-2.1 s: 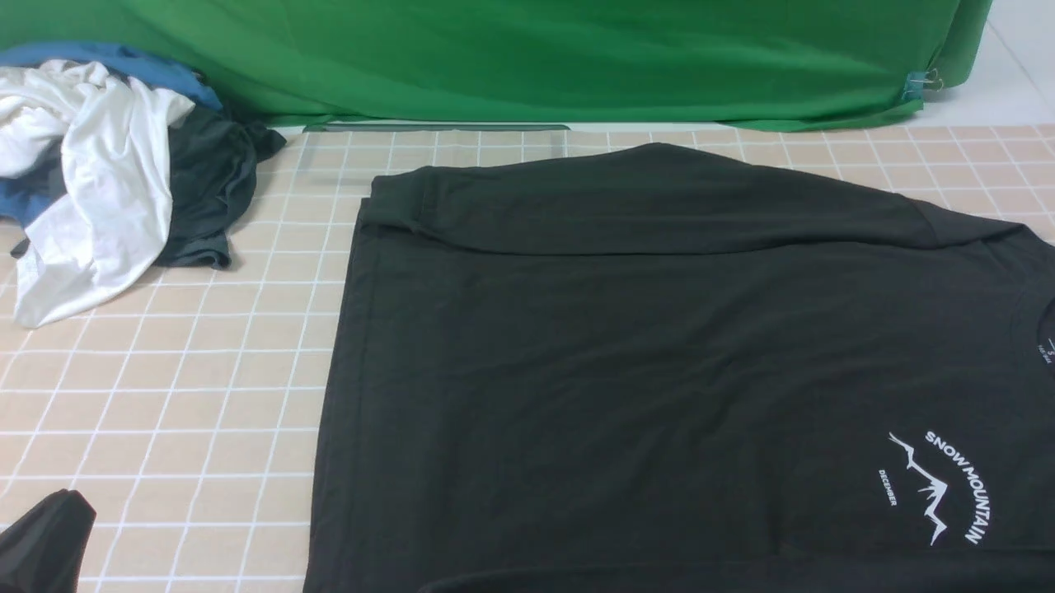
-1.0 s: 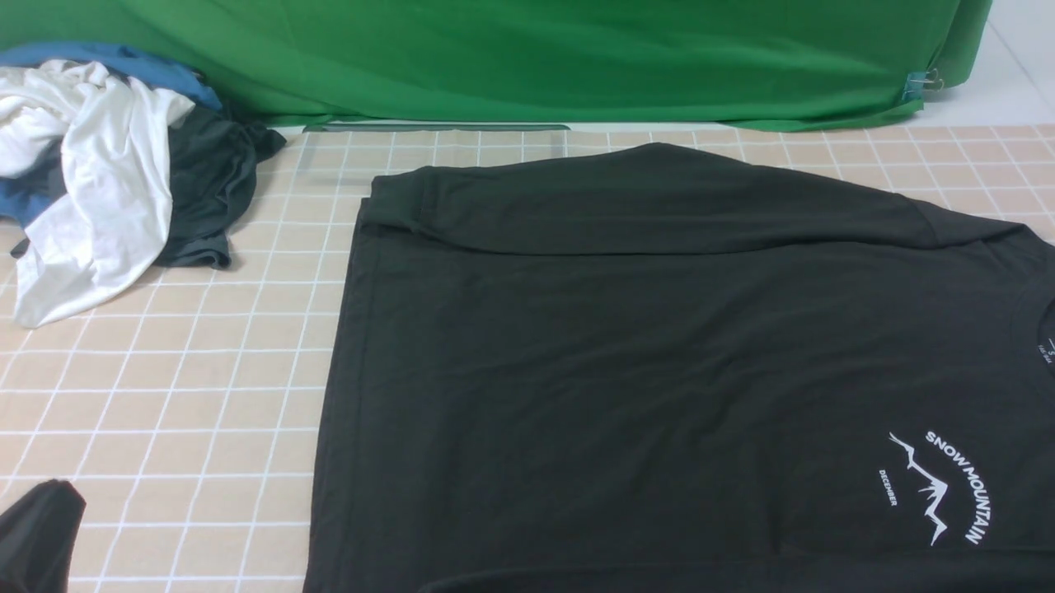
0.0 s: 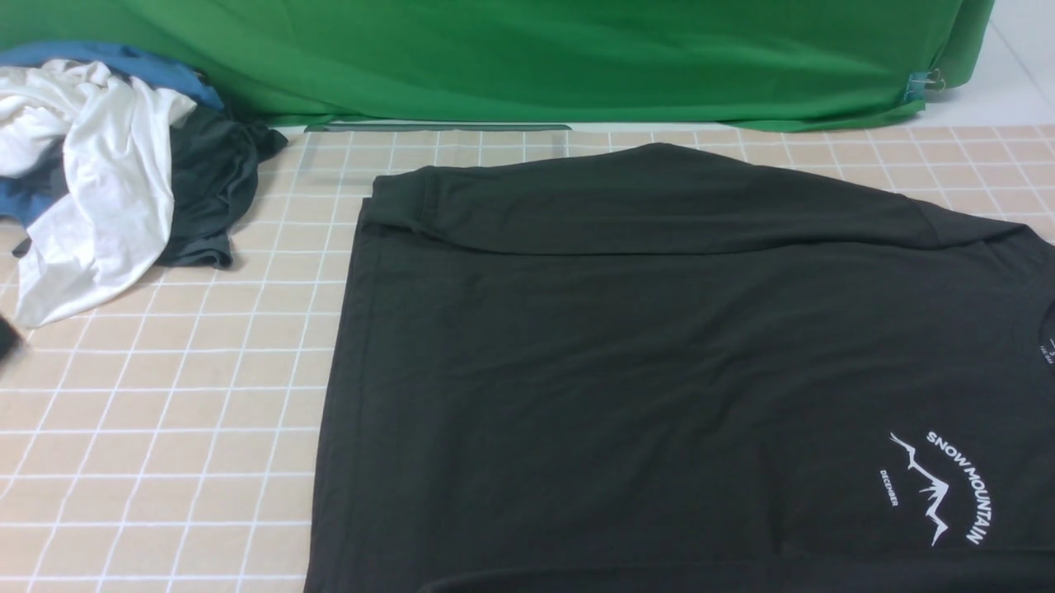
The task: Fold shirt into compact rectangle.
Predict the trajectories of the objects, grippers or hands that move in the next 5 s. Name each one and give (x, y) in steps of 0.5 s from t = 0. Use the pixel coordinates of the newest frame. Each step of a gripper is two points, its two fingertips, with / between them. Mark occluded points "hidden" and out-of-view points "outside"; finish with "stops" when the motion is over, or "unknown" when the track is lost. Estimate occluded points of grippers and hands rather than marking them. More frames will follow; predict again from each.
robot's left gripper: outside (243, 484)/(245, 484) outside outside outside (380, 397)/(387, 397) (358, 274)/(364, 274) (373, 265)/(380, 266) (330, 168)/(368, 163) (354, 201)/(393, 190) (382, 212)/(399, 208)
robot's right gripper: outside (1015, 400)/(1021, 399) (940, 444)/(949, 441) (937, 440)/(948, 436) (936, 440)/(949, 436) (935, 435)/(947, 431) (933, 433)/(947, 428) (929, 426)/(946, 420) stops

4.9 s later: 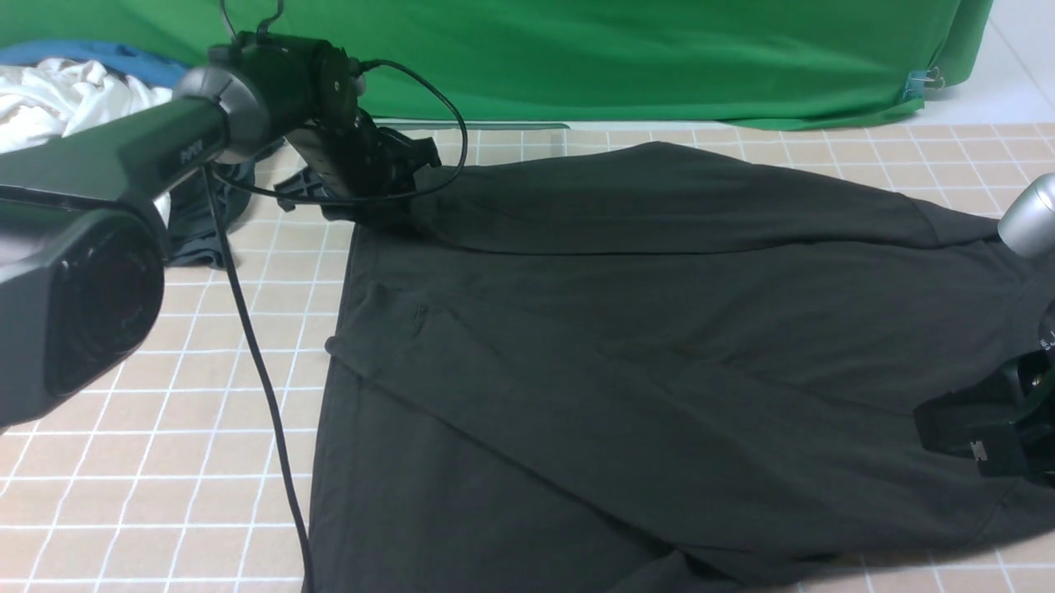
robot's left gripper: (373, 215)/(405, 206) (376, 162)/(382, 160) (343, 157)/(351, 155) (345, 301)/(353, 300) (314, 370)/(323, 369) (250, 379)/(302, 378) (437, 418)/(438, 418) (454, 426)/(455, 426) (461, 417)/(463, 417) (467, 408)/(468, 408) (460, 419)/(461, 419)
robot's right gripper: (927, 425)/(946, 419) (927, 425)/(946, 419) (1037, 365)/outside outside outside (1047, 346)/(1053, 344) (1041, 293)/(1046, 293) (905, 223)/(961, 227) (860, 264)/(895, 260) (890, 170)/(895, 169) (889, 162)/(926, 157)

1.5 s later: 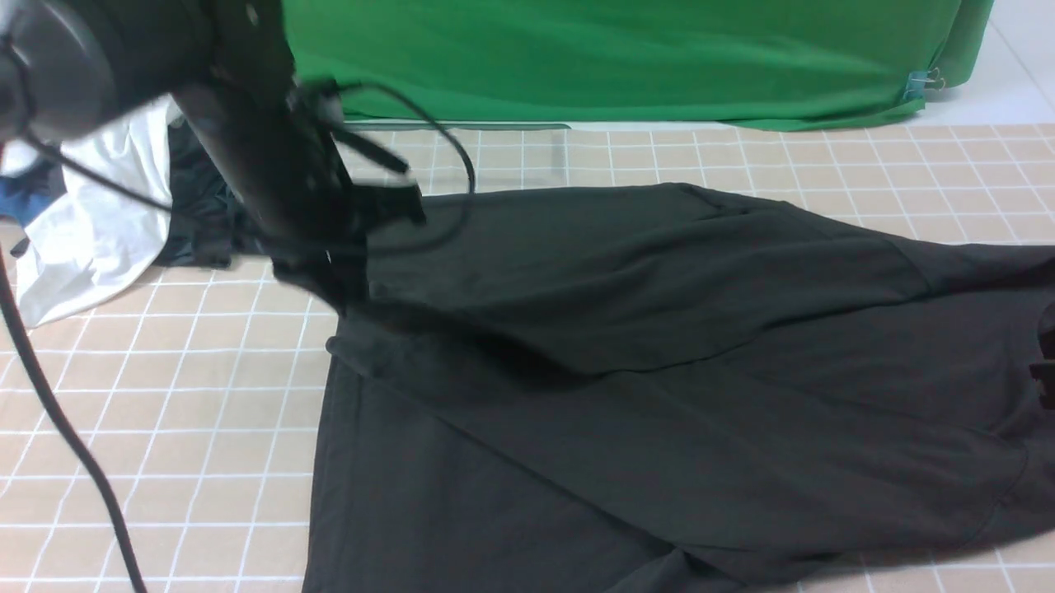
robot's left gripper: (345, 301)/(353, 300) (314, 370)/(323, 369) (250, 379)/(302, 378) (437, 418)/(438, 418) (454, 426)/(455, 426) (461, 417)/(463, 417) (467, 408)/(468, 408) (460, 419)/(461, 419) (413, 516)/(415, 516) outside outside
robot's right gripper: outside outside (1047, 346)/(1053, 344) (1041, 293)/(1046, 293) (905, 223)/(961, 227) (860, 264)/(895, 260) (890, 170)/(895, 169) (889, 162)/(926, 157) (1019, 173)/(1024, 172) (1030, 522)/outside (960, 536)/(1021, 547)

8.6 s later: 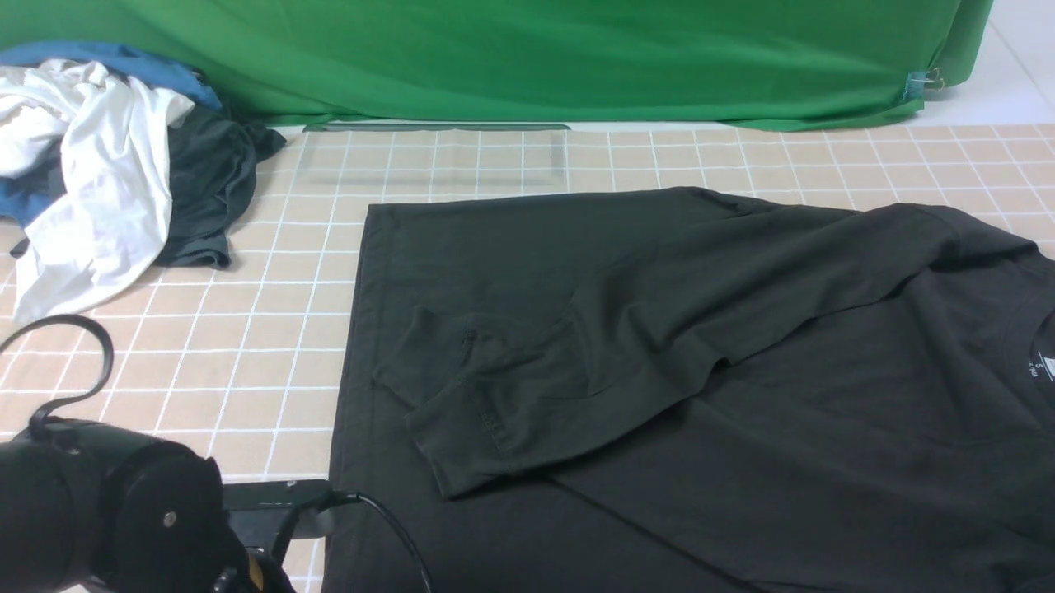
robot's left gripper: outside outside outside outside outside outside outside outside outside outside (367, 450)/(369, 450)

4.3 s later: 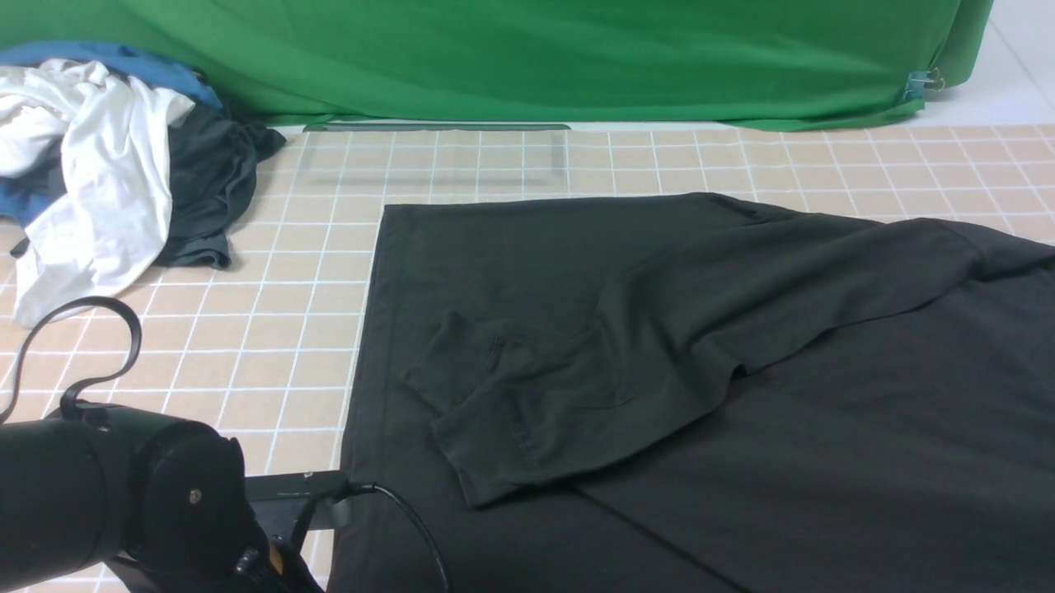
dark long-sleeve shirt: (705, 412) (705, 412) (705, 412) (705, 412) (705, 412) (705, 412) (696, 415) (684, 419) stops
robot's left gripper: outside outside (334, 310)/(336, 310) (342, 491)/(344, 491) outside outside outside outside outside outside outside
robot's right gripper: outside outside outside outside outside (1053, 322)/outside (1049, 327)/(1053, 326) outside outside outside outside

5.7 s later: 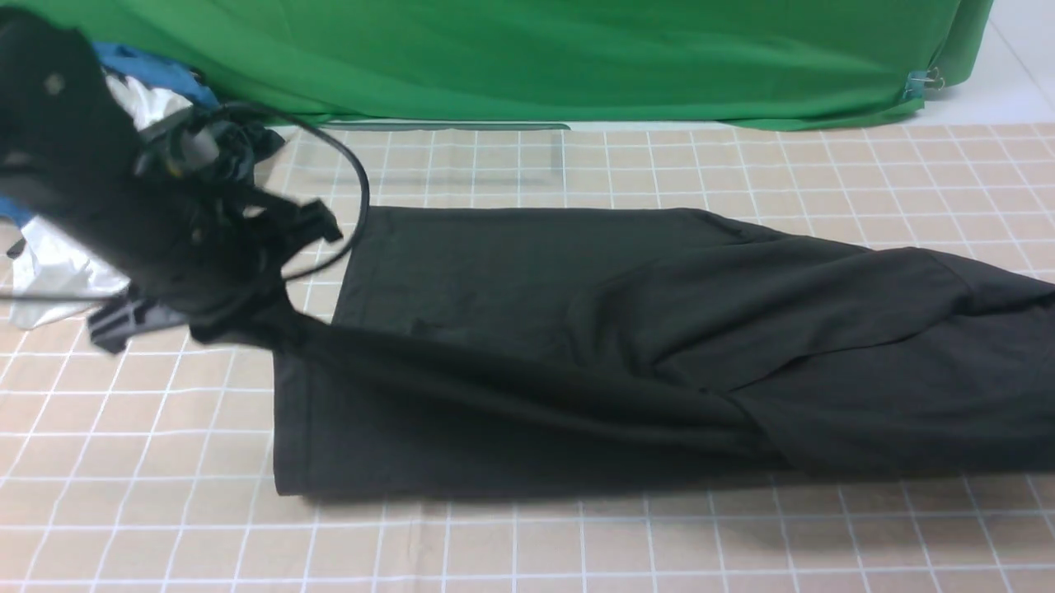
dark long-sleeve shirt: (663, 356) (664, 352) (665, 348) (666, 346) (666, 345) (666, 322) (666, 311) (666, 298) stops
robot's left gripper: (283, 335)/(289, 331) (321, 294)/(327, 291) (319, 298)/(324, 295) (319, 298)/(324, 296) (319, 292)/(324, 290) (321, 195)/(326, 192) (340, 197)/(345, 194) (333, 197)/(338, 194) (322, 177)/(351, 161) (471, 238)/(472, 238) (509, 234)/(510, 234)
robot's right gripper: outside (1048, 277)/outside (799, 367)/(848, 347) (743, 394)/(785, 372) (744, 348)/(749, 345) (757, 216)/(762, 213) (721, 215)/(727, 212) (707, 198)/(713, 195) (688, 187)/(715, 174) (781, 142)/(784, 140) (784, 150)/(788, 149)

